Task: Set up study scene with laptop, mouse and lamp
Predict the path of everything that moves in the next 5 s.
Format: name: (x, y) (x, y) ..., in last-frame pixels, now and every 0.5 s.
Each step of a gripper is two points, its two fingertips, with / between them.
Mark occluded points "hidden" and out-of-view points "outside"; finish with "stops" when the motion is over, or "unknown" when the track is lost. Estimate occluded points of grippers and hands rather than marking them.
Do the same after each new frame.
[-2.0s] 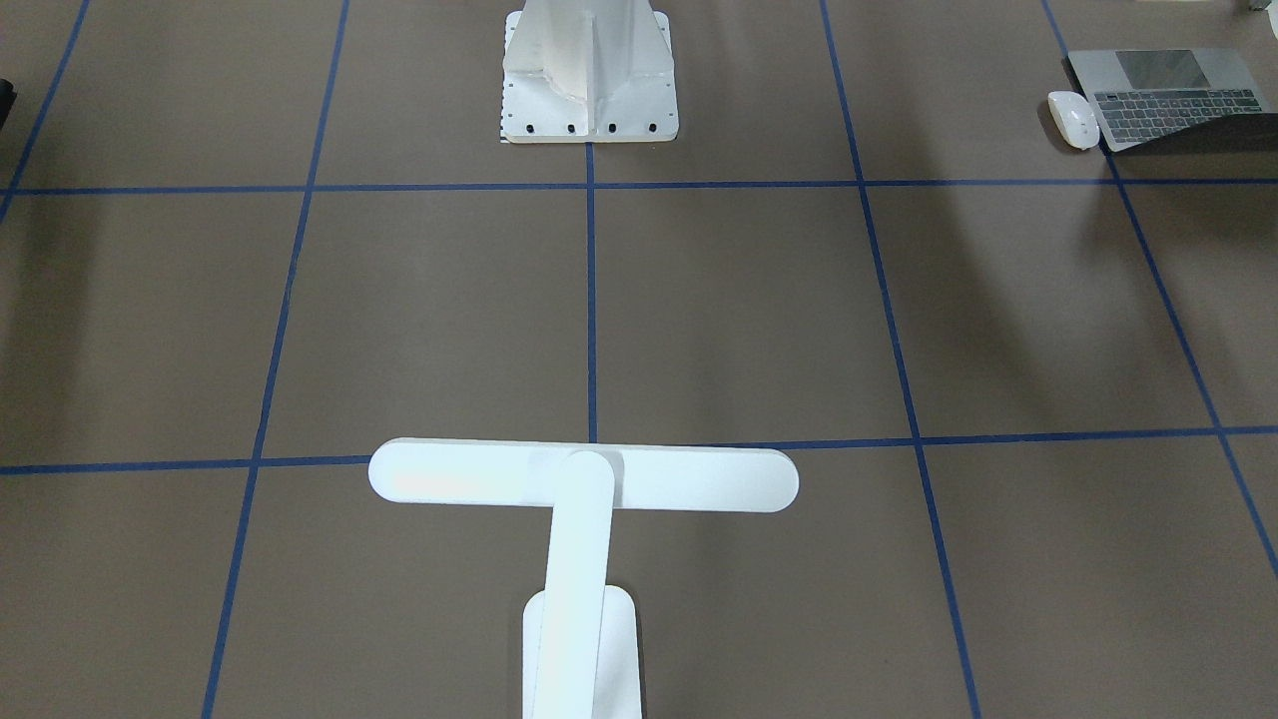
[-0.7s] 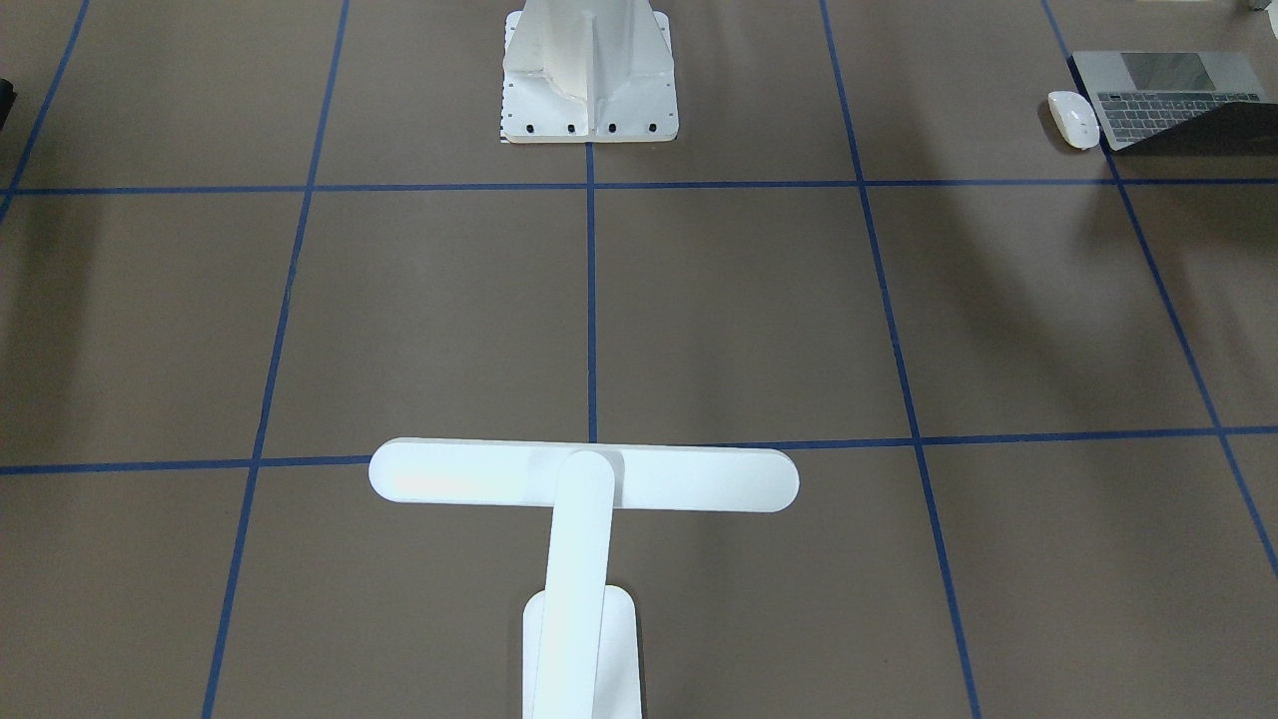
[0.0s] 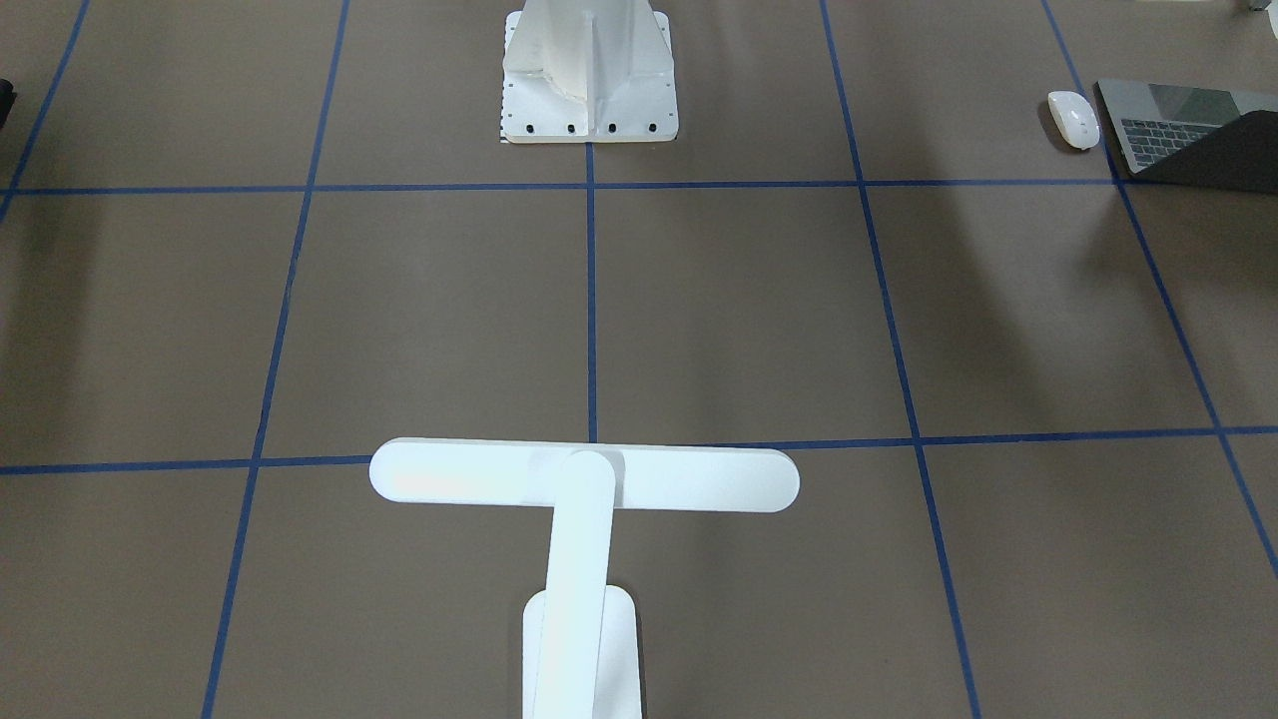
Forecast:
grey laptop: (1214, 136) (1213, 184) (1205, 232) (1129, 273) (1053, 315) (964, 346) (854, 360) (744, 373) (668, 385) (649, 396) (639, 401)
robot's left gripper: outside outside outside outside (1239, 292)/(1240, 295) (1071, 330)/(1072, 334) (916, 335)/(917, 339) (770, 376)/(770, 380) (679, 423)/(679, 427) (651, 448)/(652, 453) (658, 450)/(659, 456)

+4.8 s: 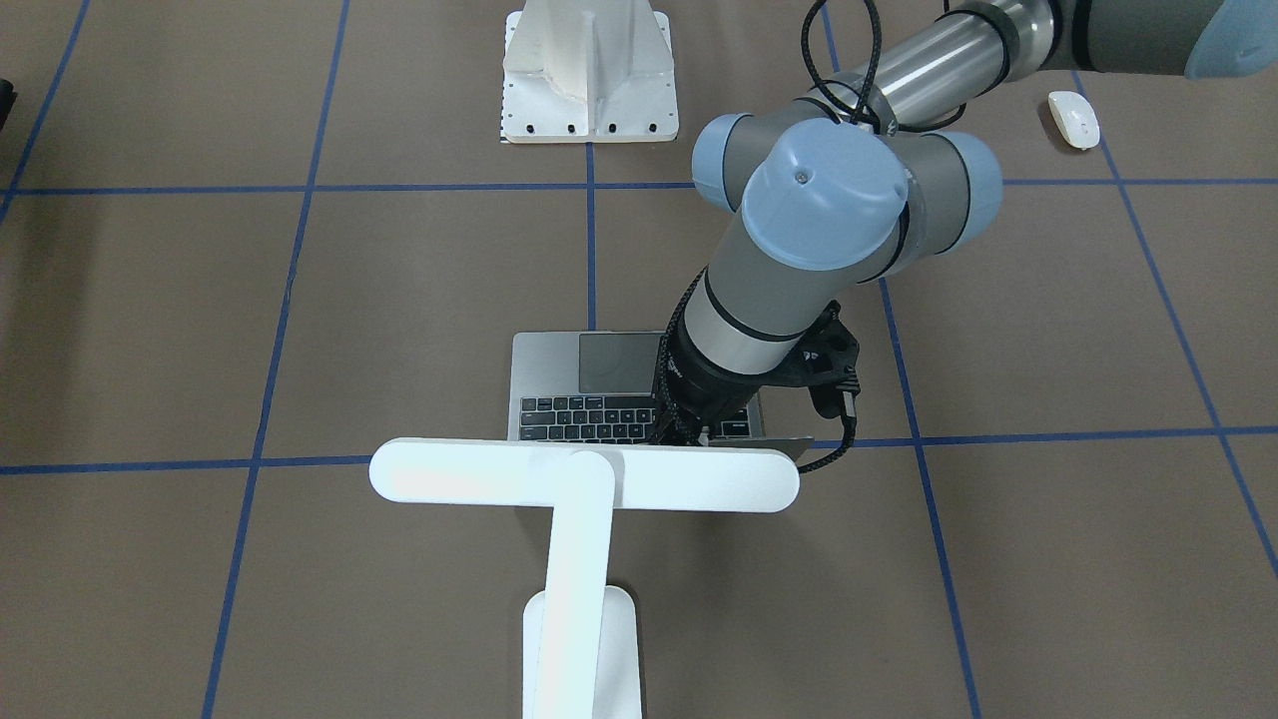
robot's left gripper: (654, 450)/(654, 454) (659, 440)/(662, 465) (660, 397)/(670, 481) (716, 332)/(720, 408) (817, 267)/(805, 325) (945, 240)/(915, 283) (1114, 251)/(1069, 284) (1253, 248)/(1181, 267) outside/(1269, 260) outside outside

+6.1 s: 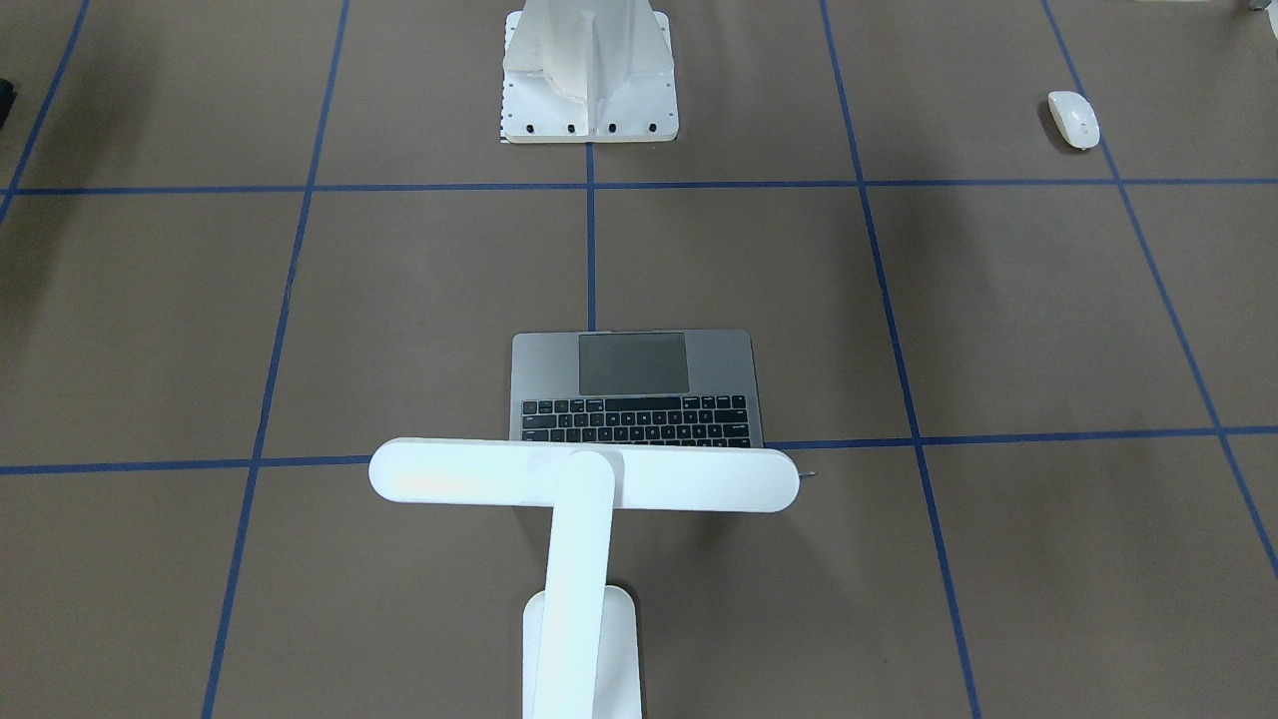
black mouse pad: (2, 100) (2, 100) (2, 100) (2, 100) (2, 100) (2, 100) (5, 116) (11, 146) (17, 176) (78, 208) (183, 240)
robot's right gripper: outside outside outside outside outside outside outside outside outside (17, 213)/(17, 213) (73, 239)/(73, 239)

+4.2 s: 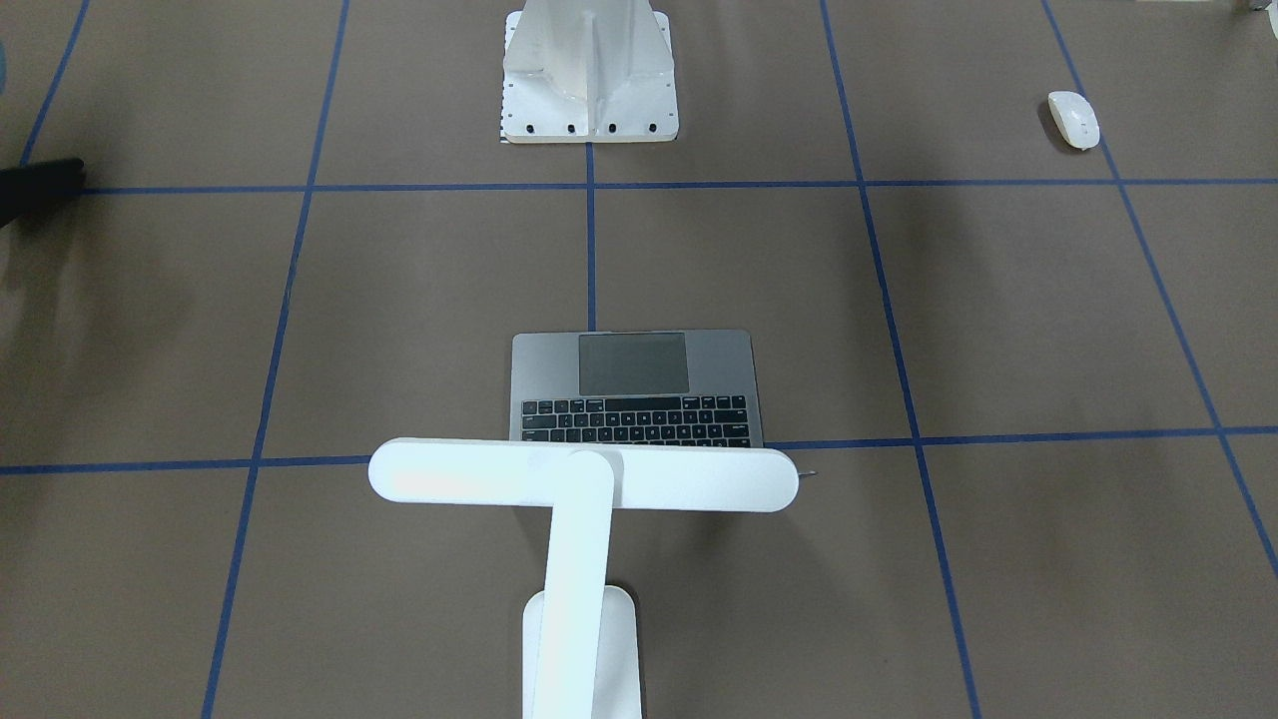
black mouse pad: (20, 190) (125, 222) (230, 254) (304, 287) (298, 321) (311, 344) (369, 346) (413, 346) (399, 361) (387, 375) (381, 385)
robot's right gripper: outside (41, 236)/(41, 235) (130, 229)/(129, 228) (285, 250)/(285, 249) (260, 316)/(259, 315) (277, 355)/(277, 354) (372, 373)/(372, 373) (409, 369)/(409, 369) (383, 408)/(383, 408) (367, 428)/(367, 428) (359, 437)/(358, 430)

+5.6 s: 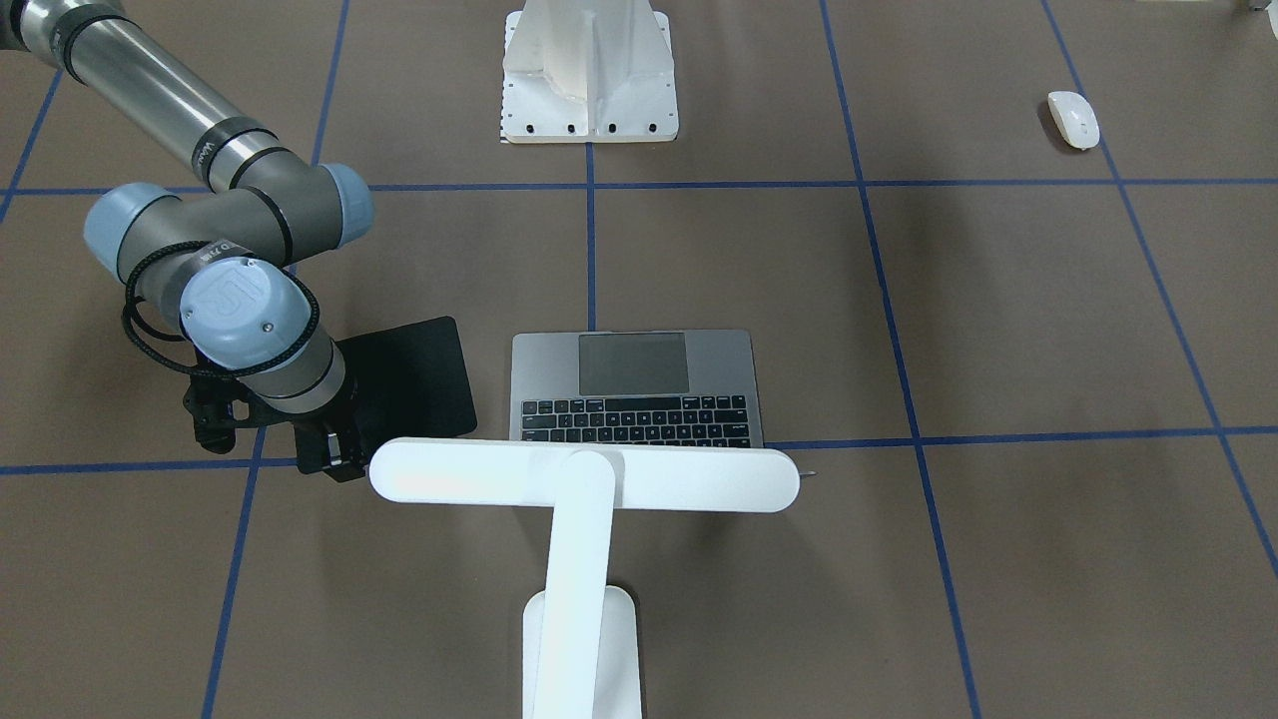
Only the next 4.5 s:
robot's left gripper: outside outside outside outside/(1265, 178) outside/(1240, 135) outside/(1220, 93) (1273, 73)/(1212, 75) (1231, 112)/(1169, 116) (1180, 115)/(1119, 117) (1166, 107)/(1107, 108)
robot's right gripper: (355, 462)/(339, 398) (308, 439)/(262, 387) (207, 394)/(133, 371) (33, 353)/outside outside outside stops

